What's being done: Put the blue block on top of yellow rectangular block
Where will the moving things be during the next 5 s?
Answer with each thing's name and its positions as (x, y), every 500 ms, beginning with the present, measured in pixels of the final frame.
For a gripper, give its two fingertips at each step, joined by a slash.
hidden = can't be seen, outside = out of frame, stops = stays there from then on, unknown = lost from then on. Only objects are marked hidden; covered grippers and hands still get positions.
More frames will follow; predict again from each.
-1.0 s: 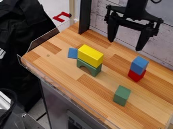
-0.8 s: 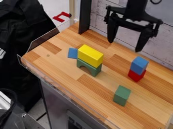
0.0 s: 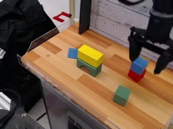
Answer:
blue cube: (139, 65) (139, 65) (139, 65) (139, 65) (139, 65) (138, 65) (132, 58) (117, 43) (102, 29) (92, 34) (86, 41)
black robot gripper: (132, 61)/(156, 74) (128, 62)/(151, 75) (128, 57)/(151, 70) (126, 60)/(148, 72) (122, 60)/(144, 71) (122, 62)/(142, 71) (119, 58)/(134, 65) (104, 44)/(119, 50) (90, 30)/(104, 34) (79, 36)/(93, 41) (73, 43)/(87, 47)

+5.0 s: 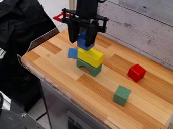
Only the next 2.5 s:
blue cube: (86, 41) (90, 48) stops
black robot gripper: (73, 43)/(87, 47) (77, 50)/(91, 54) (79, 51)/(93, 56) (82, 38)/(102, 45) (86, 25)/(111, 33) (100, 30)/(127, 41)

